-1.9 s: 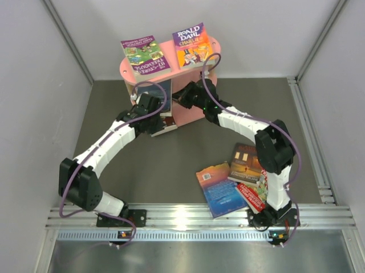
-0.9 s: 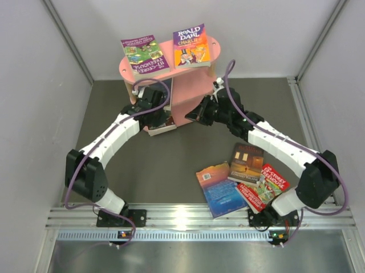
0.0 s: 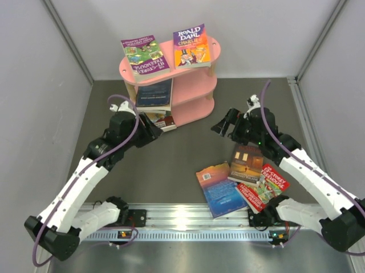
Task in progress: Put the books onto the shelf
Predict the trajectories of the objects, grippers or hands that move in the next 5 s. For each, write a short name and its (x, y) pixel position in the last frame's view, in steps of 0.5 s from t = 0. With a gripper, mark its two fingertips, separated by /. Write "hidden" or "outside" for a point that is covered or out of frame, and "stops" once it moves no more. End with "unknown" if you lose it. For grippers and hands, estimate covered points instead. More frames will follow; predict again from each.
brown book with orange doorway: (246, 164) (246, 164) (246, 164) (246, 163) (243, 162) (229, 161) (224, 154) (212, 108) (197, 50) (191, 39) (189, 39)
blue and orange book: (221, 189) (221, 189) (221, 189) (221, 189) (221, 190) (215, 191) (212, 191) stops
red Treehouse book: (262, 188) (262, 188) (262, 188) (261, 188) (258, 186) (256, 184) stops
robot's left gripper: (152, 136)/(162, 131) (149, 152)/(160, 147) (150, 162)/(160, 157) (152, 161)/(162, 156) (154, 158)/(164, 154) (154, 157)/(164, 153) (155, 157)/(165, 152) (156, 157)/(166, 152) (156, 160)/(166, 156) (155, 164)/(165, 161) (155, 164)/(165, 161)
robot's right gripper: (213, 128)/(229, 134) (256, 130)/(271, 143) (274, 141)/(287, 156) (257, 151)/(269, 165) (244, 144)/(254, 158) (237, 153)/(237, 153) (232, 149)/(232, 149) (237, 75)/(237, 75) (214, 18)/(214, 19) (202, 25)/(205, 31) (208, 26)/(216, 38)

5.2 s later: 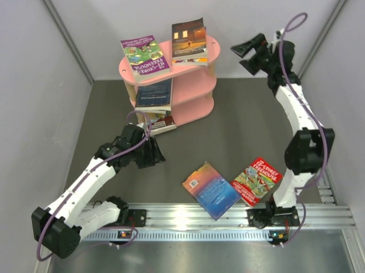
blue and orange book: (212, 191) (212, 191) (211, 191) (208, 190) (206, 138) (208, 44) (203, 27) (201, 25) (187, 41) (184, 46) (184, 46)
robot's left gripper: (155, 164)/(165, 160) (165, 186)/(179, 181) (188, 194)/(202, 189) (186, 194)/(199, 188) (167, 168)/(181, 160) (158, 171)/(171, 163) (162, 175)/(178, 168) (164, 169)/(180, 164) (167, 166)/(182, 160) (167, 162)/(182, 157) (190, 166)/(205, 162)
robot's right gripper: (232, 49)/(240, 61) (217, 150)/(229, 159) (206, 173)/(218, 177) (202, 180)/(205, 180) (196, 149)/(200, 150) (225, 13)/(226, 15) (210, 19)/(211, 23) (211, 12)/(212, 15) (203, 7)/(205, 19) (232, 21)/(236, 34) (287, 106)/(300, 124)

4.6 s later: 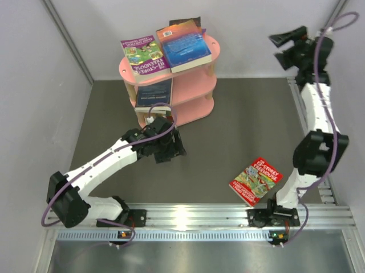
red Treehouse book: (255, 181) (255, 181) (255, 181) (251, 180) (245, 167) (237, 147) (234, 134) (207, 83) (175, 28) (160, 37) (145, 45)
robot's left gripper: (170, 159)/(185, 154) (205, 168)/(220, 166) (227, 166)/(242, 164) (235, 178)/(249, 177) (225, 179)/(239, 176) (225, 155)/(232, 149) (224, 144)/(226, 143) (211, 128)/(213, 127) (167, 40)/(168, 39) (148, 43)/(149, 40) (148, 59)/(150, 56)
robot's right gripper: (268, 37)/(274, 53) (269, 153)/(283, 170) (258, 178)/(274, 194) (252, 185)/(256, 191) (247, 176)/(248, 178) (237, 146)/(238, 148) (229, 136)/(231, 146) (240, 113)/(247, 129) (239, 123)/(249, 139) (237, 125)/(248, 139) (238, 115)/(249, 129)

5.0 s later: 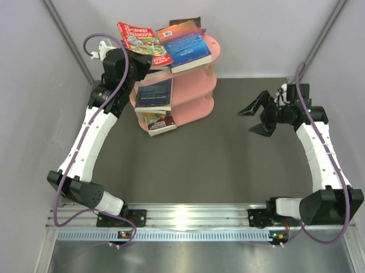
blue and orange book: (184, 46) (184, 46) (184, 46) (182, 44) (183, 44) (184, 46) (186, 44) (189, 42) (190, 41) stops
red Treehouse book: (145, 45) (141, 53) (142, 53) (143, 53) (144, 52) (144, 52) (144, 52) (144, 52) (143, 53) stops
robot's left gripper: (148, 59)/(150, 56) (145, 67)/(149, 58) (145, 68)/(150, 59) (147, 68)/(149, 65) (148, 67)/(150, 64) (147, 67)/(149, 64) (147, 67)/(149, 64) (148, 68)/(149, 65) (147, 70)/(149, 67) (144, 73)/(154, 58) (146, 73)/(158, 57)
robot's right gripper: (238, 114)/(249, 129) (218, 59)/(218, 59) (166, 66)/(166, 66) (168, 65)/(168, 65) (167, 64)/(167, 64) (167, 69)/(167, 69) (172, 67)/(172, 67) (173, 61)/(173, 61) (169, 58)/(169, 58) (171, 56)/(171, 56) (172, 55)/(172, 55)

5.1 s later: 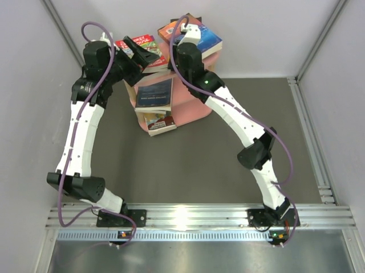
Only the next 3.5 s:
robot's left gripper: (147, 74)/(158, 58) (155, 108)/(166, 91) (154, 112)/(165, 95) (147, 115)/(159, 99) (145, 118)/(158, 102) (143, 121)/(156, 105) (131, 119)/(148, 107) (132, 108)/(150, 97)
robot's right gripper: (172, 54)/(172, 54) (175, 52)/(175, 52) (176, 52)/(176, 52) (175, 55)/(179, 55) (185, 54)/(201, 52) (217, 48)/(217, 48) (196, 83)/(218, 80) (214, 105)/(235, 100)

